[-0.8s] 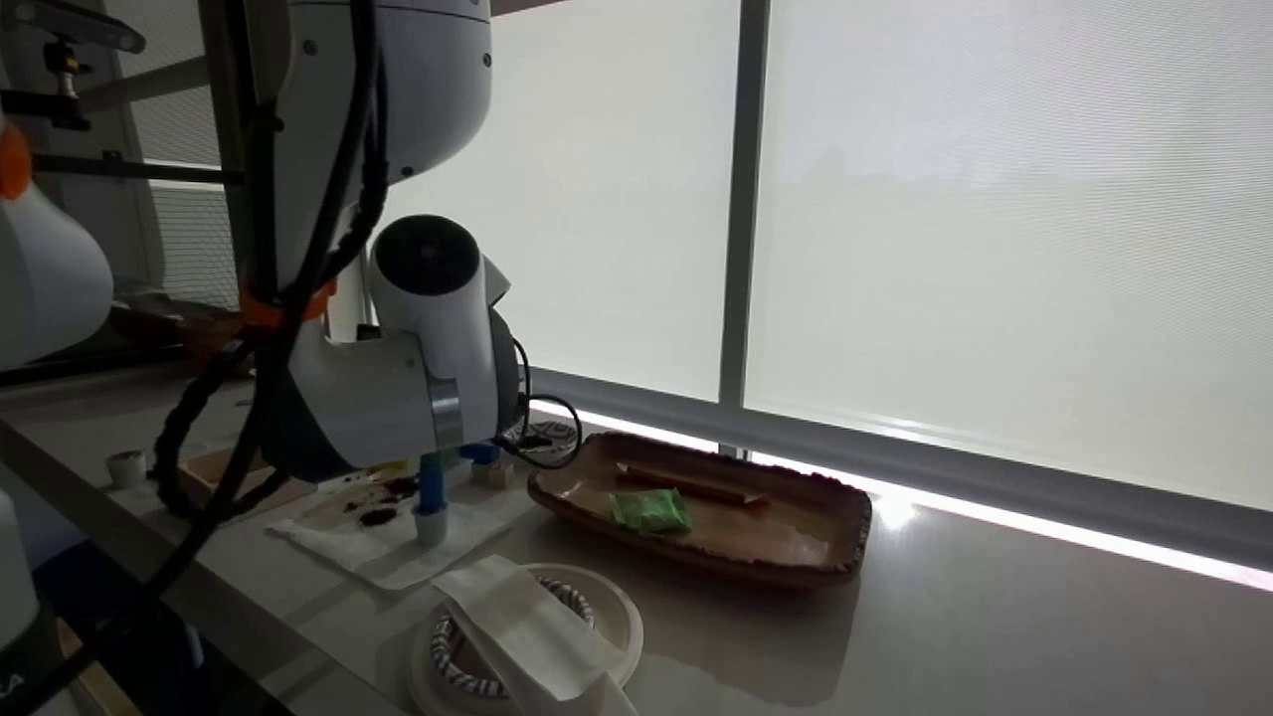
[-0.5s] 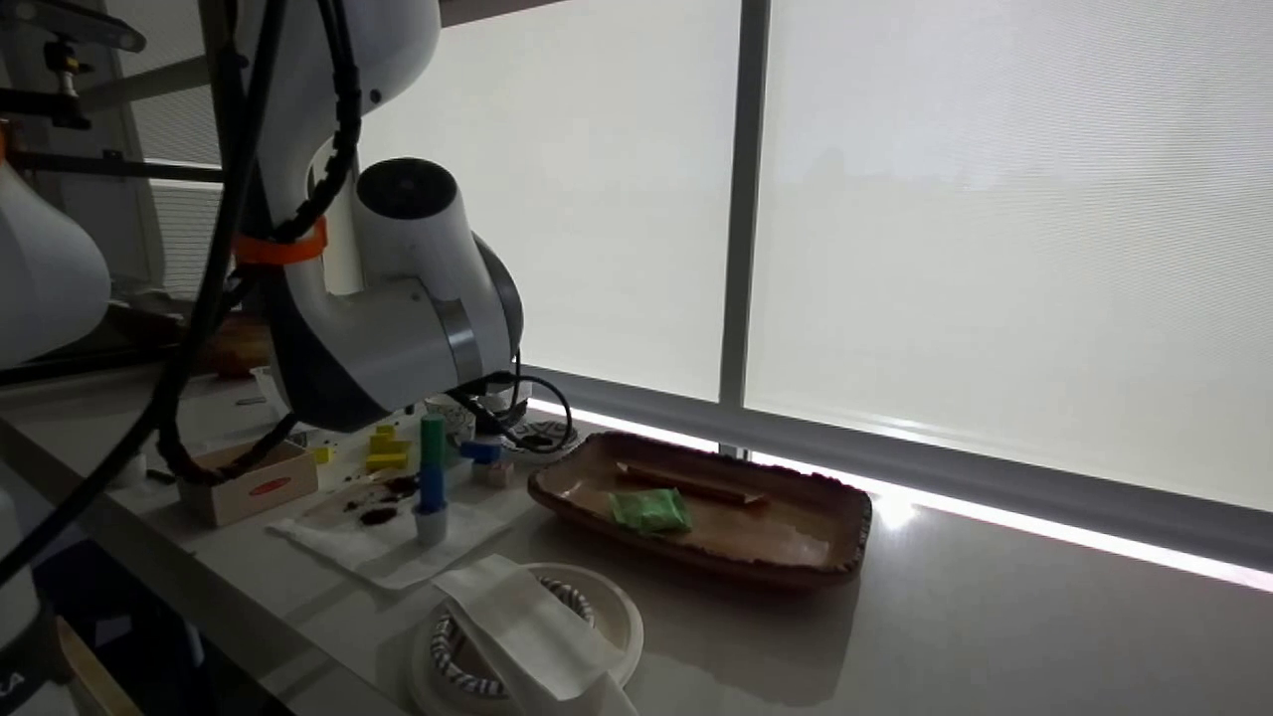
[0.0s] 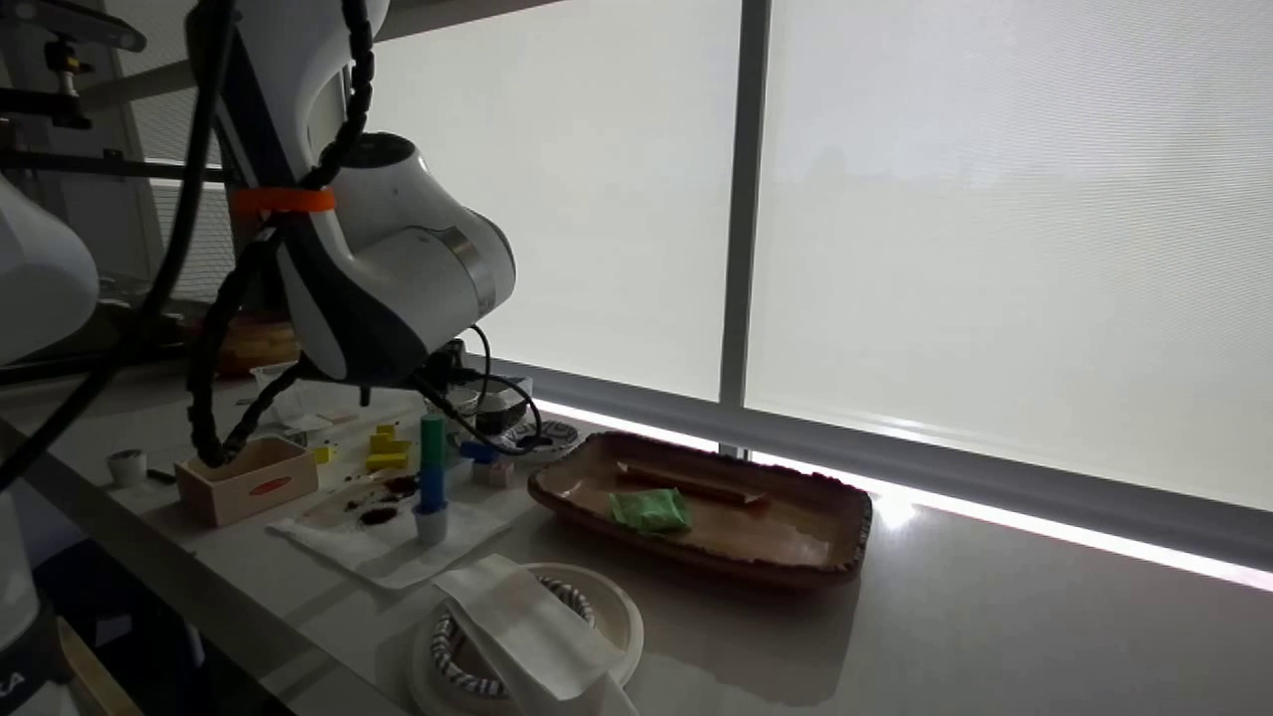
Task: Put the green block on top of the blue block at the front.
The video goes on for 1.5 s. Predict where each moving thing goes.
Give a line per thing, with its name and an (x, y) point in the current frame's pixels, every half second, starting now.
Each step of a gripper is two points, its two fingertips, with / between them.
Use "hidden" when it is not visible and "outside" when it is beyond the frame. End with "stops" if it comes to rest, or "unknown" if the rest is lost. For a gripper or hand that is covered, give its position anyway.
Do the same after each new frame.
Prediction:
gripper: (438, 398)/(367, 393) (402, 435)/(321, 432) (424, 340)/(344, 339) (439, 308)/(362, 305)

